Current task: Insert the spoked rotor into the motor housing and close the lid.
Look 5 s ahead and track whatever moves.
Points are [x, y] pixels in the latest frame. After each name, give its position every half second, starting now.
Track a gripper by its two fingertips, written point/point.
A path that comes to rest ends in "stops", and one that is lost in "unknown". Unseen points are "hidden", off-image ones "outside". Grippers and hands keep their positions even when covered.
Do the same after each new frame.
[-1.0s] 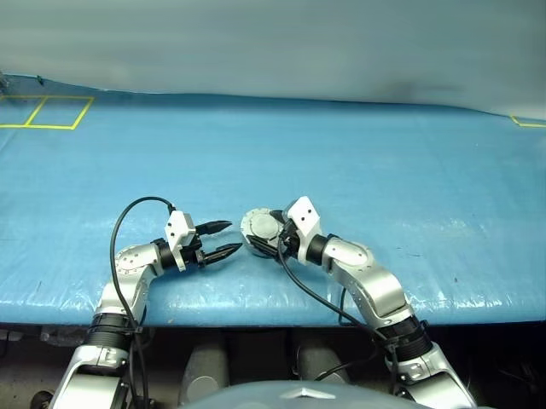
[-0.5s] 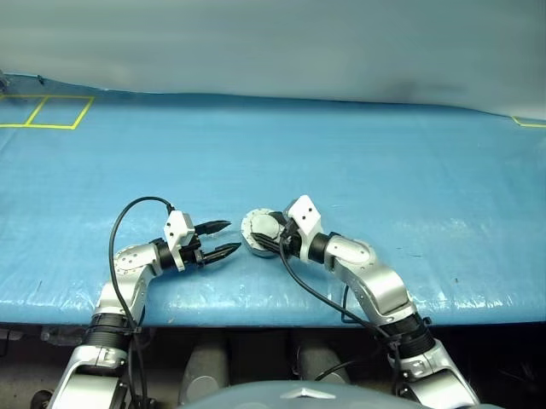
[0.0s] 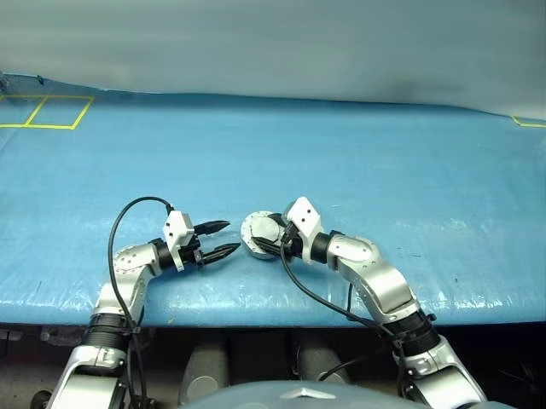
left gripper: [230, 222]/[241, 244] [229, 223]/[241, 244] [229, 224]/[240, 245] [232, 224]/[240, 240] [235, 223]/[240, 232] [238, 222]/[240, 225] [244, 226]/[246, 229] [250, 229]/[251, 233] stops
right gripper: [251, 238]/[267, 216] [251, 239]/[265, 216] [253, 238]/[268, 216] [253, 238]/[268, 216] [253, 238]/[267, 216] [253, 238]/[267, 216] [253, 240]/[269, 216] [253, 242]/[271, 216] [280, 226]/[302, 220] [293, 226]/[294, 230] [276, 225]/[281, 238]

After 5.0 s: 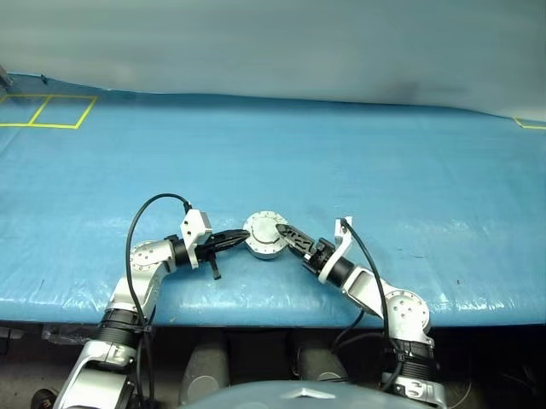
round silver lid: [266, 231] [264, 229] [265, 207] [266, 185] [264, 174] [257, 179] [250, 184] [231, 184] [191, 177] [150, 169] [144, 172]
silver motor housing: [266, 237] [264, 235] [266, 213] [267, 191] [265, 179] [258, 182] [250, 186] [231, 187] [191, 181] [151, 176] [145, 179]
left gripper: [249, 232]/[249, 234] [249, 233]/[250, 236] [248, 221]/[249, 225] [247, 209]/[247, 214] [248, 197]/[247, 203] [252, 188]/[250, 195] [256, 178]/[253, 188] [242, 172]/[239, 183] [200, 165]/[197, 178] [159, 157]/[156, 172] [185, 170]/[190, 192]
right gripper: [276, 225]/[281, 238] [280, 226]/[282, 234] [283, 205]/[285, 214] [286, 183]/[287, 193] [284, 172]/[285, 182] [277, 175]/[279, 184] [270, 178]/[272, 187] [267, 184]/[272, 190] [266, 198]/[278, 197] [264, 213]/[283, 204] [278, 214]/[297, 203]

